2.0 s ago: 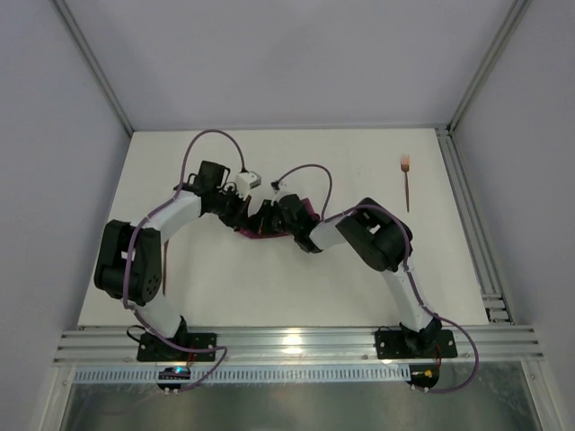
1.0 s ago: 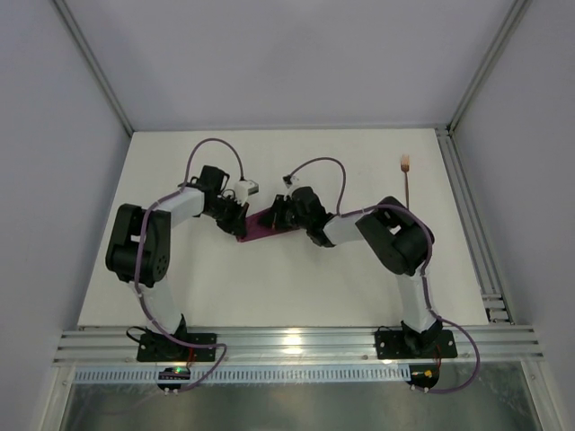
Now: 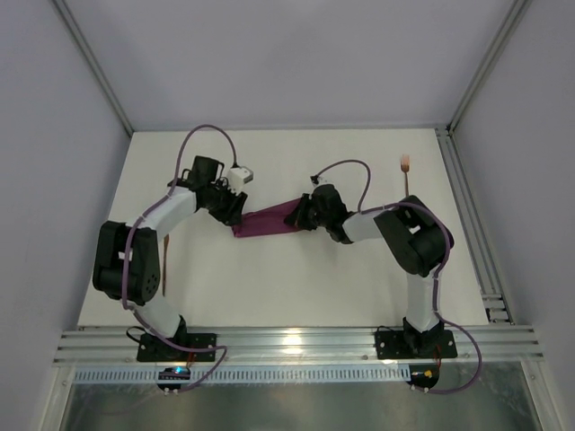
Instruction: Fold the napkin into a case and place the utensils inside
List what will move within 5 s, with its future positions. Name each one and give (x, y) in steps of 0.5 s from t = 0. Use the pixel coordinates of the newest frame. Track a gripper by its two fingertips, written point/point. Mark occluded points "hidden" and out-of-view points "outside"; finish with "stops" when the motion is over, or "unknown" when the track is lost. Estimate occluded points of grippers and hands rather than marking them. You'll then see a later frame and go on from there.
robot's left gripper: (233, 215)/(241, 222) (234, 219)/(238, 222) (237, 224)/(237, 224) (242, 225)/(242, 225) (242, 226)/(242, 226) (238, 229)/(238, 229) (239, 228)/(239, 228) (240, 227)/(240, 227) (238, 223)/(238, 223) (236, 222)/(236, 223) (240, 215)/(247, 223)
robot's right gripper: (285, 220)/(285, 220) (260, 213)/(260, 213) (250, 227)/(250, 227) (242, 223)/(242, 223) (242, 220)/(242, 220) (247, 219)/(247, 219) (286, 221)/(287, 221) (301, 204)/(307, 204) (303, 203)/(313, 203) (303, 208)/(307, 208) (304, 215)/(305, 215)

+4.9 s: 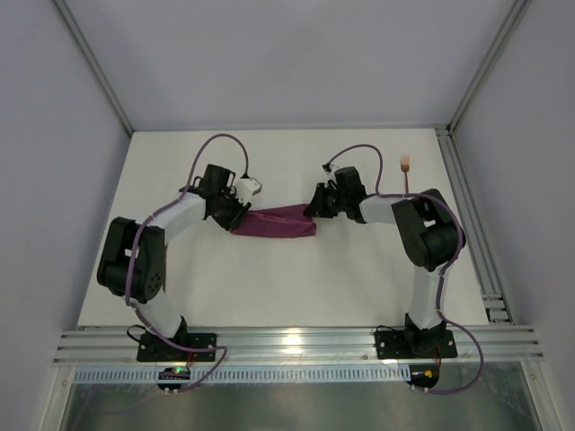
robot's left gripper: (234, 222)/(238, 226) (283, 220)/(287, 235) (296, 233)/(297, 244) (297, 236)/(297, 236) (298, 223)/(298, 223) (298, 226)/(298, 226) (300, 225)/(301, 228) (298, 225)/(300, 230) (298, 224)/(301, 230) (287, 211)/(293, 223) (257, 217)/(260, 228)
robot's right gripper: (304, 214)/(306, 214) (303, 220)/(304, 220) (302, 224)/(302, 224) (302, 224)/(302, 224) (304, 228)/(304, 228) (309, 230)/(313, 230) (316, 233)/(326, 233) (313, 227)/(322, 228) (310, 228)/(313, 228) stops

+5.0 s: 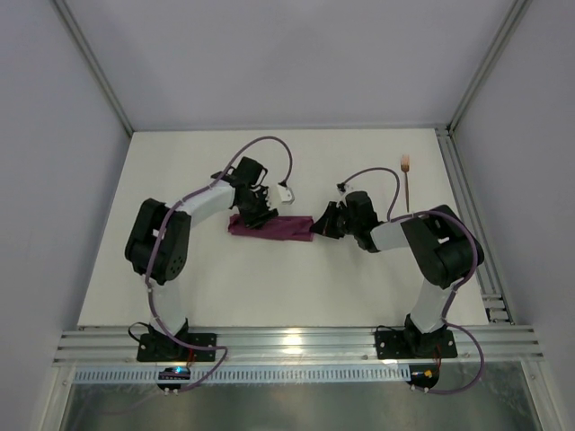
purple cloth napkin: (271, 227) (271, 227) (270, 224) (270, 223) (270, 223) (268, 222) (266, 220) (266, 226) (266, 235) (264, 239) (264, 240)
robot's left gripper: (257, 216)/(260, 227) (258, 222)/(258, 222) (255, 216)/(255, 216) (256, 202)/(264, 216) (267, 236)/(268, 257) (270, 220)/(271, 235) (270, 227)/(270, 227) (265, 233)/(265, 233) (262, 243)/(262, 243) stops
robot's right gripper: (311, 229)/(311, 229) (311, 229)/(311, 229) (310, 229)/(310, 229) (310, 229)/(310, 229) (309, 229)/(309, 229) (308, 229)/(308, 229) (306, 229)/(310, 230) (318, 216)/(326, 213) (309, 258)/(314, 236) (296, 259)/(301, 235) (293, 255)/(298, 231)

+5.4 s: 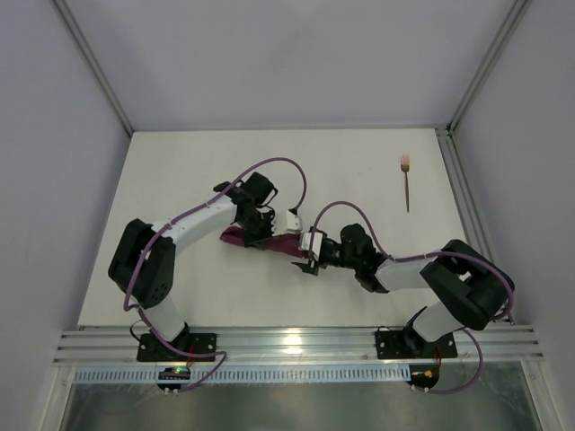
purple cloth napkin: (263, 241) (261, 242) (260, 243) (259, 243) (268, 238) (278, 234) (284, 231) (293, 229) (297, 228) (297, 230) (295, 233)
robot's left gripper: (262, 248)/(262, 248) (261, 251)/(261, 251) (261, 246)/(261, 254) (241, 218)/(247, 228) (223, 209)/(231, 219) (225, 210)/(233, 220) (229, 211)/(237, 220) (240, 209)/(249, 217) (253, 210)/(262, 217) (262, 218)/(265, 221) (257, 225)/(260, 227)
robot's right gripper: (291, 261)/(295, 239) (290, 250)/(291, 245) (291, 253)/(292, 252) (285, 248)/(286, 248) (296, 244)/(296, 244) (311, 236)/(311, 237) (311, 235)/(317, 237) (319, 230)/(333, 231) (318, 229)/(337, 229) (323, 226)/(342, 226) (334, 215)/(354, 215)

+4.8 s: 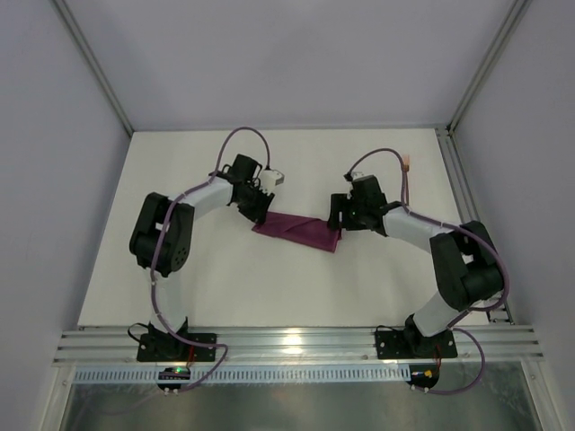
copper fork: (406, 181) hidden (406, 181) (406, 181) (408, 182) (382, 195) (350, 209) (341, 221) (345, 227) (348, 229) (339, 224)
robot's left gripper: (261, 220)/(264, 223) (251, 226)/(257, 230) (244, 206)/(258, 215) (201, 203)/(217, 210) (197, 210)/(215, 218) (198, 214)/(214, 223) (192, 228)/(208, 241) (143, 235)/(172, 249) (144, 238)/(171, 251) (158, 232)/(182, 243) (181, 224)/(201, 235)
robot's right gripper: (328, 225)/(348, 224) (362, 196)/(386, 198) (400, 185)/(429, 197) (411, 166)/(423, 170) (404, 184)/(413, 186) (402, 197)/(403, 197) (349, 212)/(350, 212) (330, 224)/(330, 224) (343, 231)/(343, 231) (347, 234)/(347, 235) (341, 224)/(341, 225)

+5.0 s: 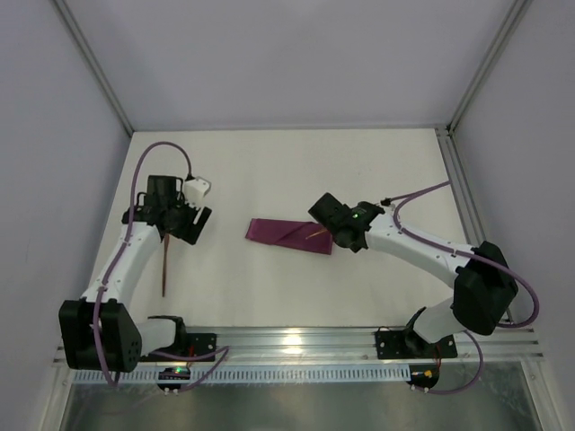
copper fork: (340, 224) (331, 233) (329, 235) (330, 230) (329, 227) (326, 228) stops
robot's left gripper: (179, 223)/(199, 235) (221, 219)/(236, 231) (238, 215)/(253, 226) (248, 225)/(254, 228) (256, 234)/(258, 235) (260, 240)/(262, 242) stops
robot's right gripper: (342, 224)/(342, 224) (329, 234)/(329, 234) (328, 239)/(328, 239) (331, 233)/(331, 233) (326, 227)/(326, 227) (325, 229)/(325, 229) (315, 232)/(316, 234) (313, 212)/(324, 227) (340, 200)/(353, 202) (352, 206)/(361, 207) (346, 213)/(351, 214)

